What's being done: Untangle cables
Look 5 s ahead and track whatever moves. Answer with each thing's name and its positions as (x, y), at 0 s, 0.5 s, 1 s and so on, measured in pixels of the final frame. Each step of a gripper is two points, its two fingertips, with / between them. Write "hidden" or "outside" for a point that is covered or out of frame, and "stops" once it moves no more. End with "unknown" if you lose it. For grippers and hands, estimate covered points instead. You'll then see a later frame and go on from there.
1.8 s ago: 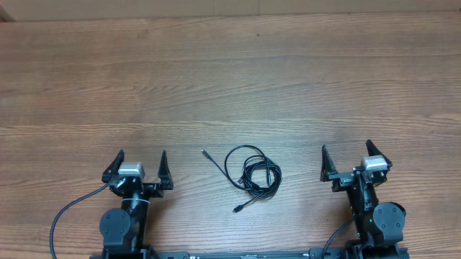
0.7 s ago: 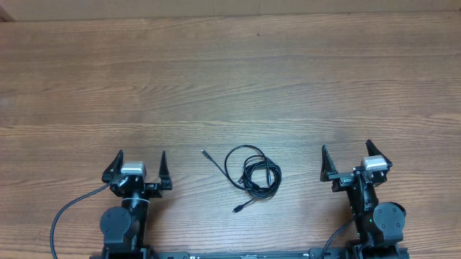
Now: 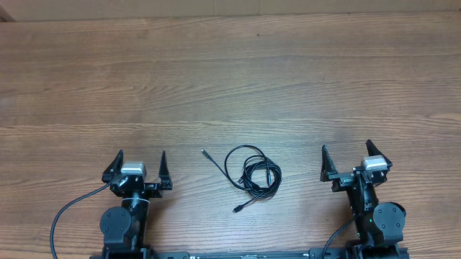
robot's left gripper: (125, 152)/(163, 153) (141, 151)/(178, 159) (143, 148)/(180, 157) (171, 141)/(200, 154) (178, 170)/(202, 160) (199, 187)/(221, 167) (222, 188)/(239, 173) (241, 189)/(253, 182) (230, 192)/(253, 180) (212, 166)/(240, 150) (210, 186)/(243, 169)

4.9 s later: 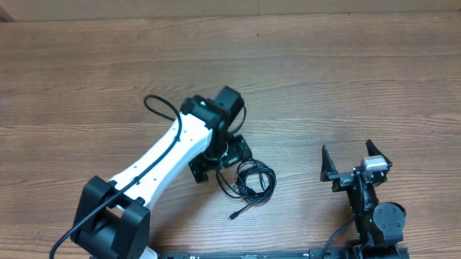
black cable bundle: (249, 181) (249, 181) (250, 180) (237, 160) (217, 132) (218, 134) (225, 140) (232, 145) (241, 150) (257, 158) (273, 169)
robot's left gripper: (210, 179)/(243, 163) (223, 211)/(251, 191) (231, 197)/(244, 185) (229, 177)/(230, 176) (202, 134)/(203, 133) (204, 137)/(205, 137) (210, 139)/(211, 139) (215, 141)/(216, 141) (225, 145)/(225, 145) (244, 149)/(244, 150) (261, 164)/(261, 164)
robot's right gripper: (326, 147)/(365, 142) (326, 147)/(365, 142) (326, 147)/(365, 142) (326, 147)/(365, 142) (326, 147)/(365, 142) (326, 147)/(365, 142) (325, 147)/(365, 141) (300, 166)/(312, 157) (292, 171)/(299, 169) (275, 179)/(282, 176) (283, 163)/(289, 163)

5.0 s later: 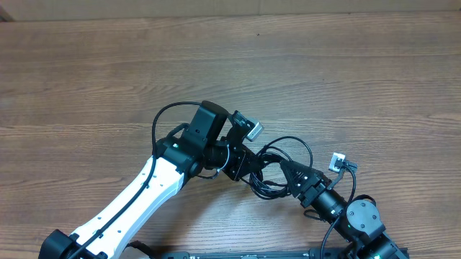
black cable bundle: (274, 170) (275, 171) (262, 158) (234, 131) (236, 141) (257, 154) (257, 163) (253, 171) (255, 166) (259, 156) (255, 154)
robot's left gripper: (262, 165)/(262, 165) (268, 160)/(268, 161) (260, 153)/(260, 153) (222, 126)/(224, 126) (223, 138)/(223, 138) (248, 149)/(248, 149) (238, 150)/(252, 151) (223, 133)/(254, 132) (236, 151)/(247, 152) (236, 157)/(236, 157) (219, 147)/(241, 150)
robot's right gripper: (284, 163)/(288, 163) (278, 168)/(279, 168) (275, 172)/(275, 171) (273, 177)/(282, 176) (273, 173)/(284, 173) (277, 165)/(286, 165) (274, 165)/(274, 165) (268, 172)/(269, 172) (262, 177)/(262, 176) (284, 149)/(285, 149) (269, 152)/(269, 152)

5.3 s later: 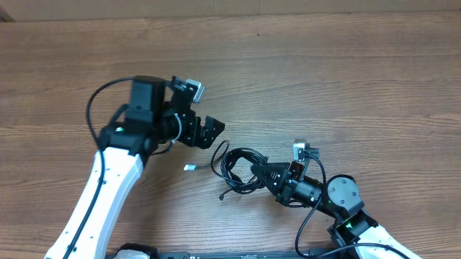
black cable bundle: (237, 170) (241, 172) (244, 175) (243, 176) (246, 175) (244, 168) (239, 154) (239, 152) (249, 158) (253, 159) (257, 159)
robot's left gripper: (197, 115)/(224, 127) (218, 135)/(231, 162) (236, 157)/(236, 157) (236, 160)/(237, 164) (235, 169)/(235, 169) (236, 167)/(236, 167) (226, 143)/(226, 143) (234, 146)/(234, 146) (243, 152)/(243, 152) (246, 154)/(246, 154) (255, 156)/(255, 156)
robot's right gripper: (254, 166)/(254, 166) (261, 167)/(261, 167) (261, 168)/(261, 167) (261, 169)/(261, 169) (262, 167)/(262, 167) (260, 166)/(263, 163) (258, 168)/(263, 165) (256, 161)/(258, 161) (260, 150)/(261, 150) stops

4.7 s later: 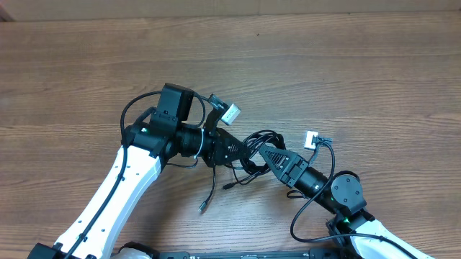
black cable bundle: (254, 158) (259, 160) (262, 161) (235, 145) (239, 153) (245, 162) (236, 152) (228, 145) (239, 153) (246, 158) (233, 156)
robot's left gripper: (250, 152)/(250, 152) (257, 158)/(257, 158) (261, 160)/(261, 160) (230, 136)/(230, 136) (226, 146)/(226, 146) (241, 161)/(241, 161) (234, 142)/(235, 142) (221, 131)/(221, 131) (235, 139)/(235, 139) (243, 154)/(244, 155) (230, 149)/(232, 149)
robot's right gripper: (262, 147)/(263, 148) (262, 147)/(263, 147) (264, 144)/(264, 144) (259, 154)/(259, 154) (270, 139)/(270, 139) (279, 133)/(284, 144) (273, 148)/(283, 165) (262, 152)/(266, 166) (254, 159)/(254, 168) (261, 150)/(261, 160) (266, 169)/(270, 184)

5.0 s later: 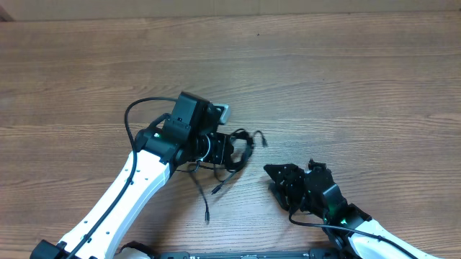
black cable bundle: (233, 156) (224, 161) (221, 162) (221, 162) (233, 149) (243, 160) (251, 170) (251, 170) (251, 170) (252, 171) (255, 174)
robot's left gripper: (230, 149)/(232, 149) (201, 154)/(215, 150) (205, 154)/(216, 154) (212, 154)/(213, 154) (224, 139)/(224, 139) (236, 152)/(236, 152) (244, 157)/(244, 157) (245, 153)/(245, 153) (242, 147)/(243, 148) (242, 151)/(242, 151) (252, 160)/(252, 160)
robot's right gripper: (266, 169)/(270, 184) (268, 170)/(278, 187) (269, 168)/(280, 186) (269, 169)/(279, 185) (254, 164)/(265, 170) (258, 154)/(264, 156) (257, 154)/(261, 156) (258, 156)/(258, 156) (256, 160)/(256, 160) (255, 161)/(255, 161) (256, 166)/(257, 166)

